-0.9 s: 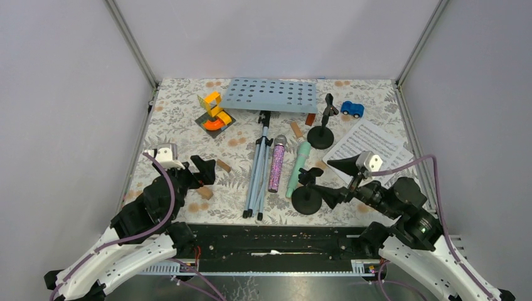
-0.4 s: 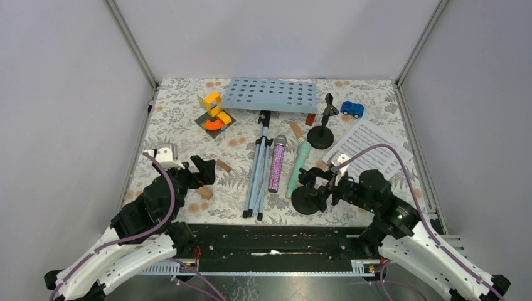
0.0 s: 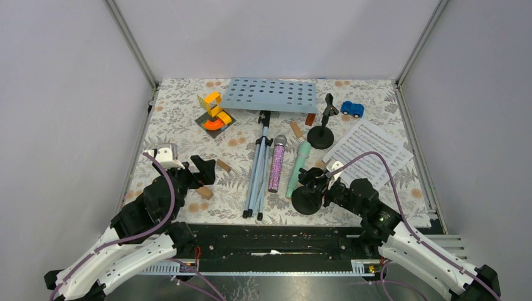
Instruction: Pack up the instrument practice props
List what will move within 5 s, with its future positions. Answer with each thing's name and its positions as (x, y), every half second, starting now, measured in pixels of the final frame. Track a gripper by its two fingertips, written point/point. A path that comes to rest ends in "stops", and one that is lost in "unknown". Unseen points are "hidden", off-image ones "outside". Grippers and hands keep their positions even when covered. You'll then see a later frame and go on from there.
black microphone stand with round base: (308, 193) (307, 191) (333, 164) (355, 137) (349, 116) (341, 111) stops
mint green toy microphone: (298, 169) (296, 168) (295, 168) (295, 168) (296, 168) (298, 169) (302, 170) (306, 171) stops
robot's right gripper: (302, 190)/(310, 181) (303, 182)/(307, 177) (331, 141)/(339, 139) (362, 121)/(369, 122) (354, 97)/(360, 97) (345, 94)/(351, 94) (343, 92)/(348, 92) (338, 94)/(352, 93) (352, 100)/(371, 107) (350, 140)/(370, 144) (342, 164)/(364, 159)

